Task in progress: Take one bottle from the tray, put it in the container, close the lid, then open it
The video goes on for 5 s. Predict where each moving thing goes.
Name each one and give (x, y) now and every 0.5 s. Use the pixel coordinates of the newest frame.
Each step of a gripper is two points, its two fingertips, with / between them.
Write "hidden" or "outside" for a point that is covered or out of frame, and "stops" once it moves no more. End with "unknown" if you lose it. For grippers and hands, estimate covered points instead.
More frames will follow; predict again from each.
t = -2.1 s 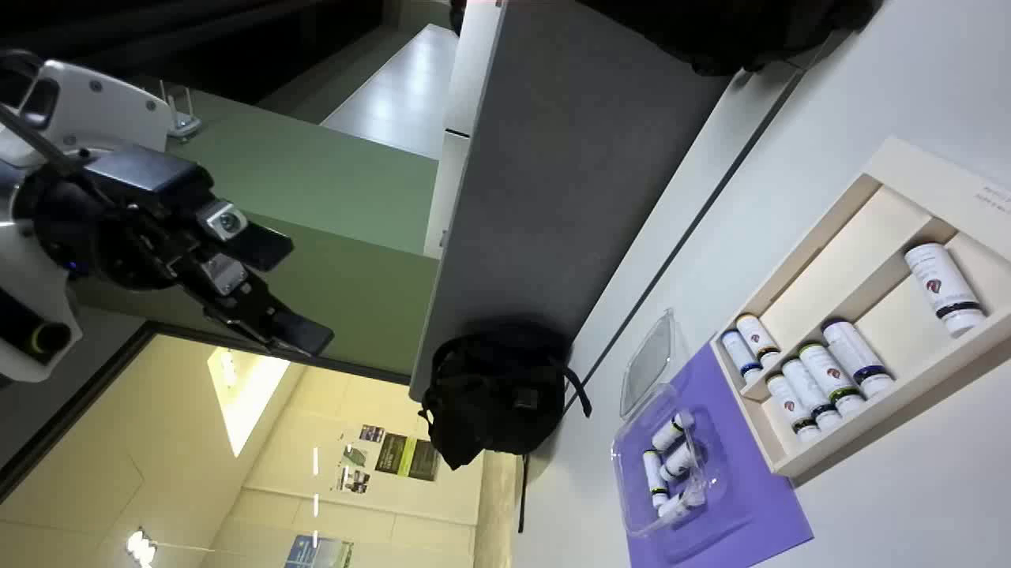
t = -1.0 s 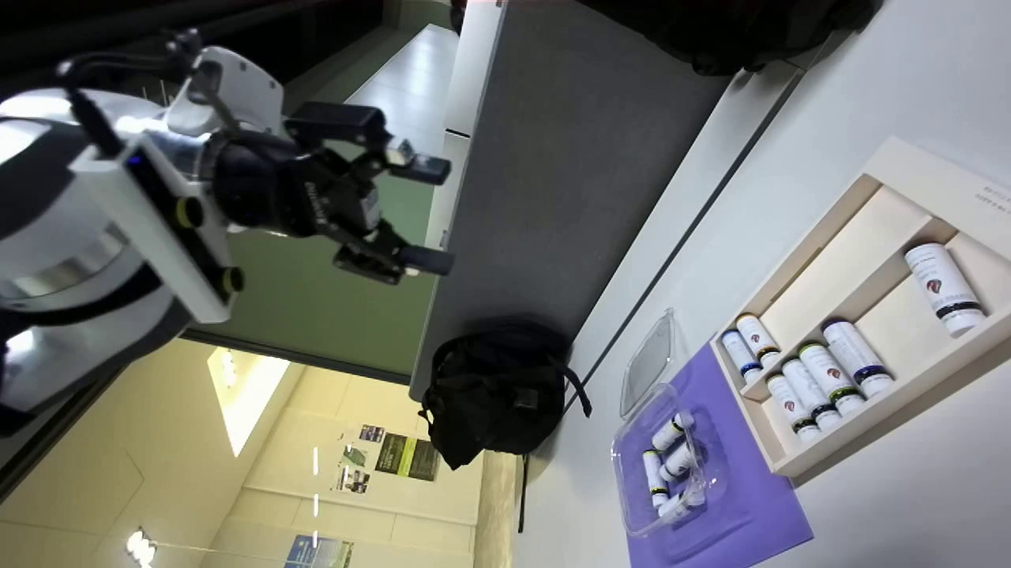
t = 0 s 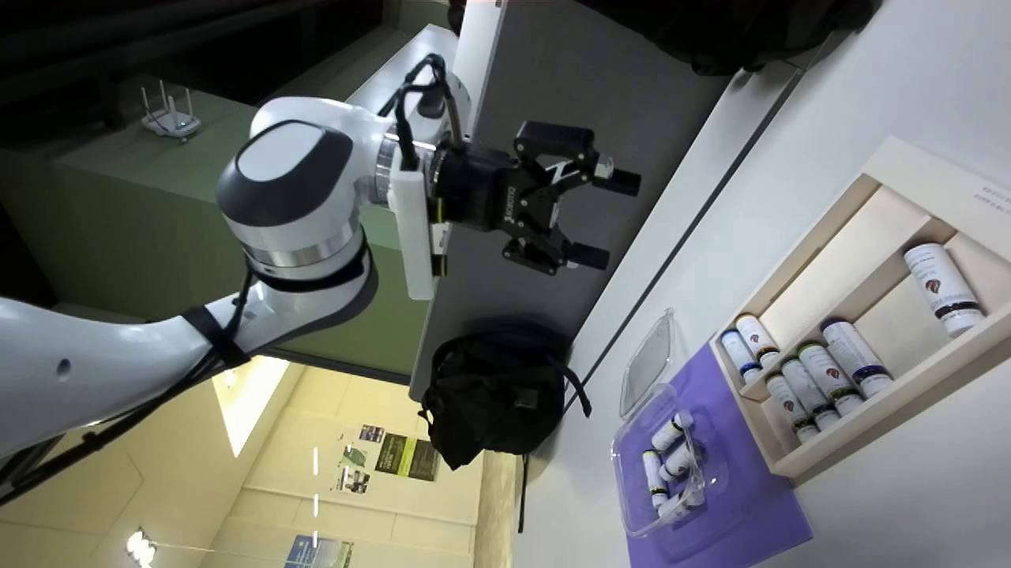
small white bottle with orange band: (758, 341) (758, 341) (758, 341) (758, 341) (758, 341) (758, 341) (758, 341) (757, 342) (759, 340) (776, 324) (731, 323)
gripper: (639, 185)/(610, 256) (717, 252)/(675, 306) (750, 280)/(706, 334) (753, 275)/(710, 333) (756, 278)/(712, 335) (777, 275)/(733, 332) (797, 283)/(752, 340) (795, 295)/(748, 349) (805, 302)/(756, 351) (807, 310)/(779, 337) (792, 302)/(771, 323)

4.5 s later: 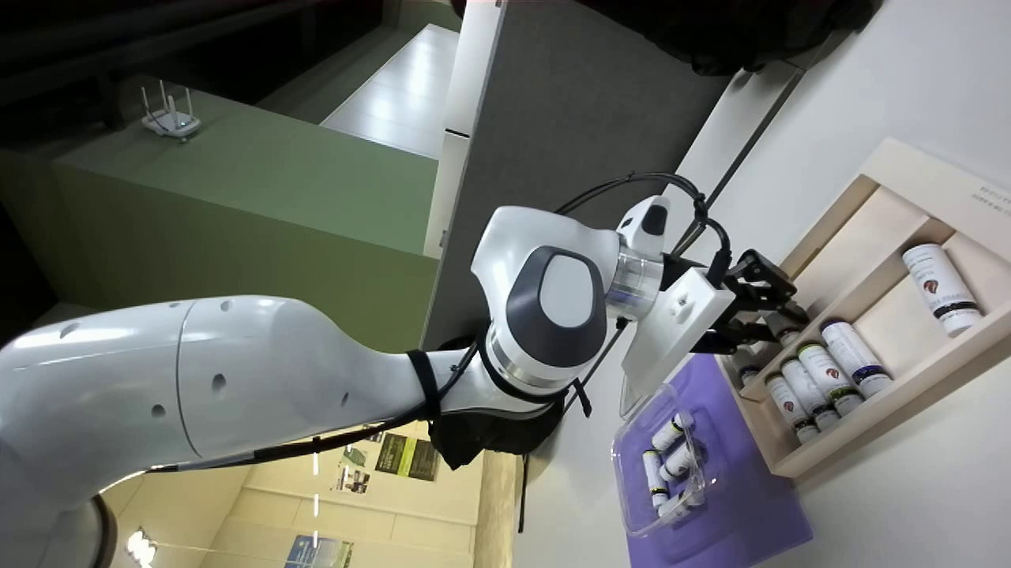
small white bottle with orange band: (777, 323) (728, 322) (670, 352) (622, 423) (646, 459) (686, 461) stops
gripper: (806, 310)/(780, 336) (786, 301)/(766, 322) (674, 328)/(662, 348) (633, 429)/(620, 446) (649, 452)/(634, 470) (664, 425)/(632, 455) (652, 329)/(606, 370) (655, 324)/(607, 364) (648, 294)/(602, 335) (640, 259)/(591, 294) (652, 259)/(602, 291)

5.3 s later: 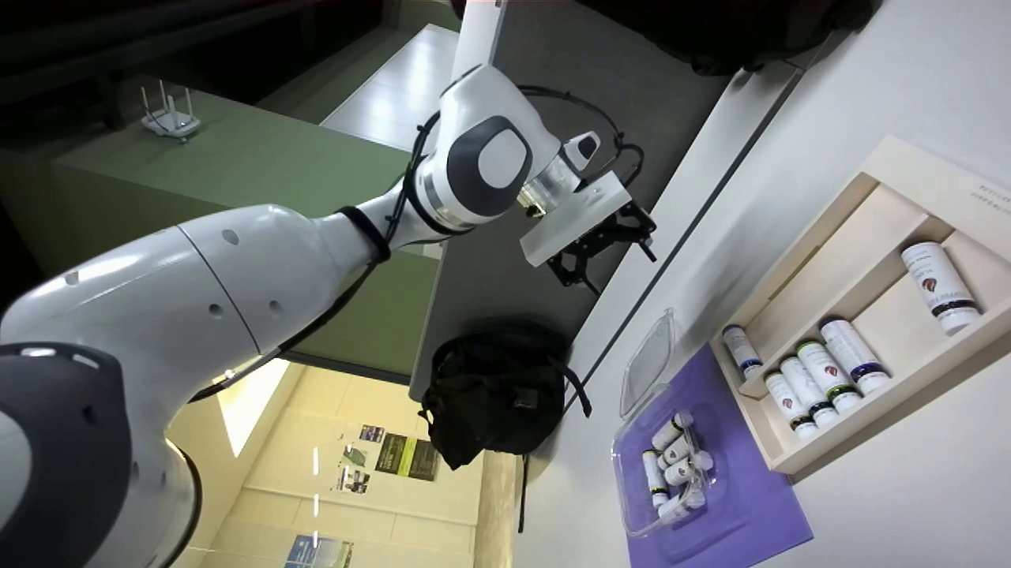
clear plastic hinged lid: (648, 363) (648, 363) (648, 363) (648, 363) (648, 363) (648, 363) (647, 363) (646, 363) (639, 363) (613, 364) (594, 371)
gripper: (653, 258)/(603, 291) (689, 260)/(637, 292) (712, 276)/(655, 300) (709, 288)/(653, 305) (691, 307)/(636, 319) (684, 317)/(630, 328) (681, 322)/(627, 331) (673, 333)/(619, 337) (657, 337)/(605, 338) (623, 344)/(570, 343) (580, 352)/(527, 348)

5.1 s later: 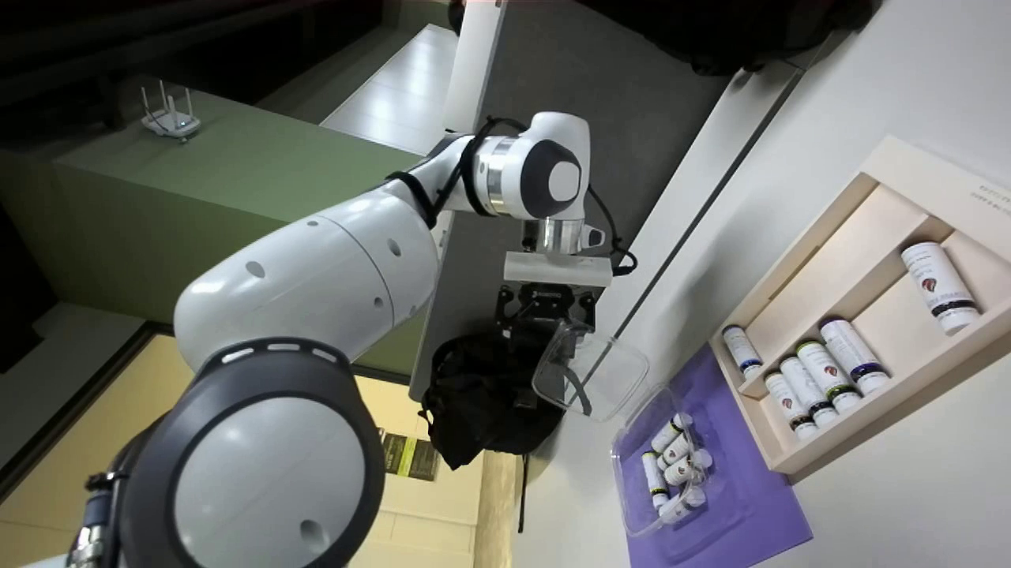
clear plastic hinged lid: (589, 372) (592, 401) (651, 456) stops
gripper: (571, 356)/(517, 352) (572, 399)/(515, 388) (583, 475)/(522, 460) (579, 468)/(520, 480) (553, 390)/(506, 427) (522, 322)/(485, 366) (526, 325)/(487, 369) (576, 351)/(527, 398) (627, 357)/(569, 401) (670, 395)/(604, 429) (685, 414)/(616, 444)

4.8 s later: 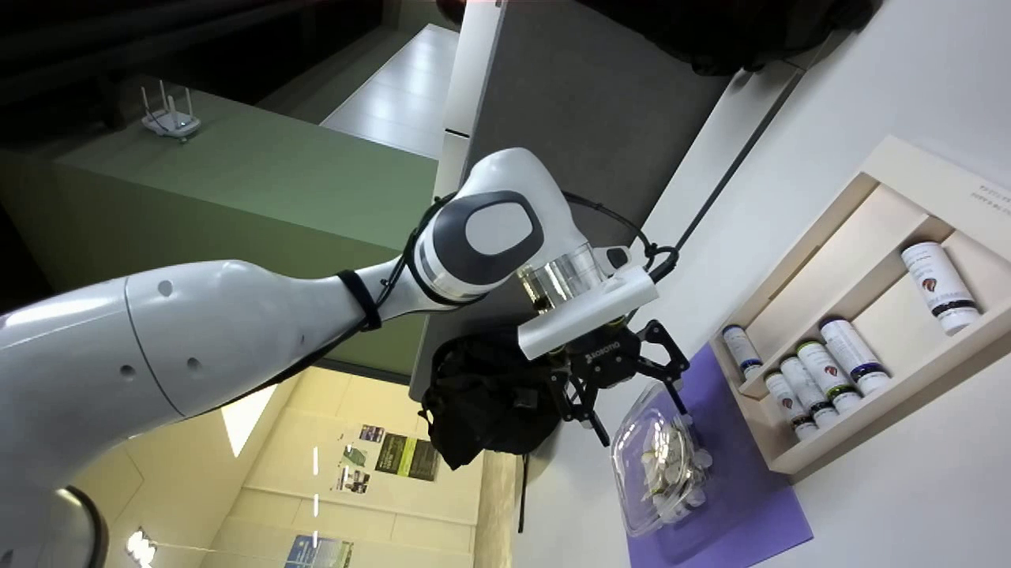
gripper: (681, 410)/(612, 441) (684, 418)/(616, 448) (677, 433)/(608, 459) (681, 432)/(612, 457) (681, 430)/(611, 453) (680, 431)/(610, 453) (685, 429)/(615, 452) (686, 432)/(616, 454) (689, 437)/(618, 459) (684, 447)/(614, 469) (679, 446)/(617, 474)

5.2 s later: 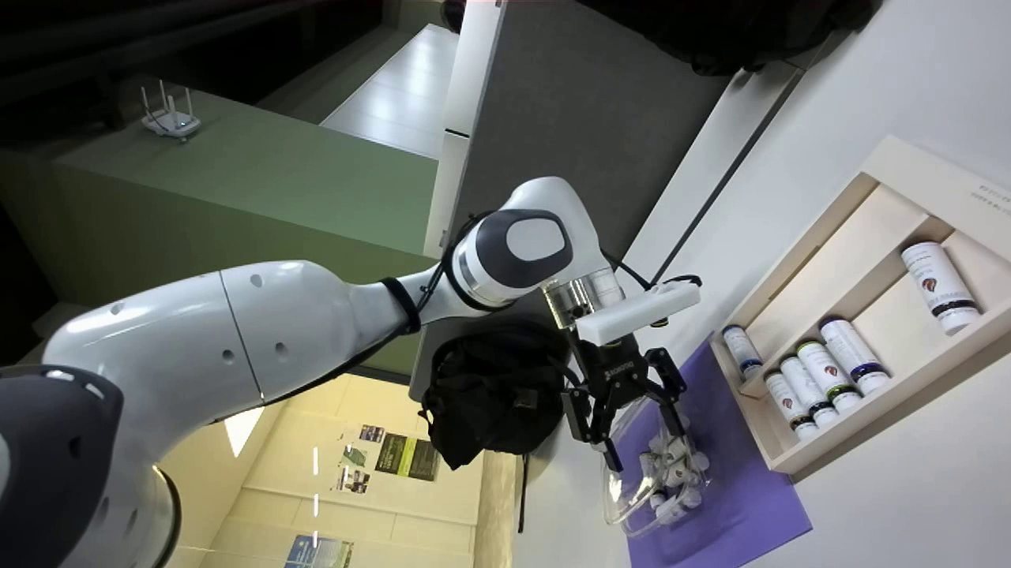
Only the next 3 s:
clear plastic hinged lid: (633, 458) (609, 445) (592, 426) (594, 413) (602, 401) (617, 391) (632, 380)
gripper: (678, 436)/(622, 468) (658, 431)/(616, 471) (637, 426)/(607, 470) (622, 409)/(602, 458) (601, 392)/(590, 441) (585, 368)/(578, 415) (566, 347)/(553, 396)

